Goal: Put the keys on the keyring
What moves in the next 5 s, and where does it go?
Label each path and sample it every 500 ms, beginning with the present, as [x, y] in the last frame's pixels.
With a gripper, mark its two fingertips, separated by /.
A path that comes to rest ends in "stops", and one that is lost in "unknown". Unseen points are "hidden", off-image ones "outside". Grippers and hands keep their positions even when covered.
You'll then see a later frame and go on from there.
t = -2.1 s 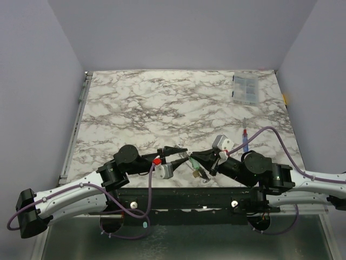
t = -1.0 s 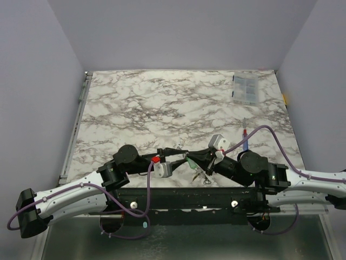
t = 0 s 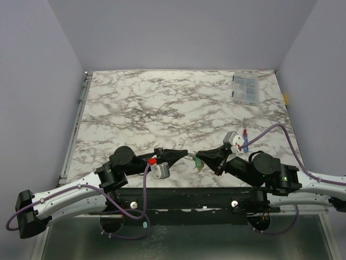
flat metal keyring plate: [195, 155] [188, 162] [187, 168] [190, 175] [191, 177] [191, 174] [193, 174] [192, 166] [189, 156] [184, 148] [183, 148]
key with green tag: [198, 161] [198, 165] [198, 169] [200, 177] [195, 180] [194, 177] [195, 176] [185, 173] [184, 161] [180, 155] [180, 155]
key with yellow tag: [201, 167] [199, 173] [204, 176] [208, 183] [205, 188] [206, 182] [204, 183] [202, 173] [200, 161] [195, 151] [193, 151]
robot's left gripper: [188, 151]/[188, 152] [187, 147]/[189, 161] [191, 155]/[191, 171] [193, 163]/[191, 177] [196, 167]/[193, 180] [196, 167]/[193, 179] [195, 173]/[195, 173] [193, 166]/[193, 166] [189, 152]/[189, 153] [183, 147]/[183, 148] [183, 147]/[183, 148]
robot's right gripper: [197, 152]/[197, 152] [196, 154]/[196, 154] [193, 159]/[193, 159] [195, 170]/[195, 170] [189, 173]/[189, 173] [188, 170]/[188, 170] [188, 170]/[188, 170] [188, 175]/[190, 159] [189, 171]/[193, 154] [182, 171]/[188, 156] [178, 164]/[184, 151]

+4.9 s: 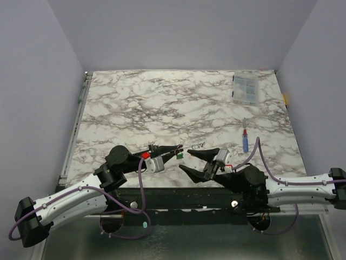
flat metal keyring plate: [183, 148] [183, 148] [183, 148] [184, 148] [185, 146] [186, 149] [187, 152] [188, 154] [188, 154] [180, 151] [159, 140]
key with green tag: [180, 155] [180, 155] [179, 156] [179, 157] [179, 147] [182, 146] [185, 145] [189, 146] [195, 149] hidden hidden
key with yellow tag: [194, 152] [193, 151] [194, 151] [193, 152] hidden hidden hidden [203, 171] [200, 170] [190, 169] [168, 156]
robot's left gripper: [183, 147]/[183, 148] [183, 147]/[183, 148] [183, 147]/[183, 148] [183, 147]/[183, 148] [182, 144]/[182, 144] [182, 142]/[182, 142] [180, 134]/[184, 144] [172, 136]/[176, 151] [145, 118]/[155, 131] [117, 107]/[138, 115] [107, 108]/[130, 110]
robot's right gripper: [179, 165]/[187, 151] [175, 165]/[181, 153] [173, 161]/[177, 154] [176, 157]/[176, 157] [176, 151]/[176, 150] [177, 150]/[177, 150] [185, 150]/[185, 150] [193, 148]/[193, 148] [199, 152]/[199, 152] [190, 151]/[191, 150] [167, 138]/[167, 138]

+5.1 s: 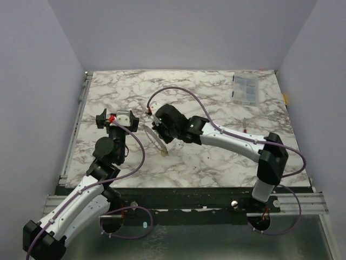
flat metal keyring plate: [155, 138] [157, 133] [159, 128] stops
key with green tag: hidden hidden [172, 125] hidden [179, 135] stops
key with yellow tag: [164, 153] [166, 149] [169, 145] [173, 144] stops
robot's right gripper: [160, 135]/[161, 135] [148, 125]/[148, 125] [173, 129]/[173, 129] [180, 138]/[181, 138] [182, 138]/[191, 135] [178, 130]/[187, 127] [173, 135]/[181, 132] [174, 132]/[184, 128] [201, 110]/[219, 105] [223, 117]/[242, 117] [225, 119]/[244, 119]

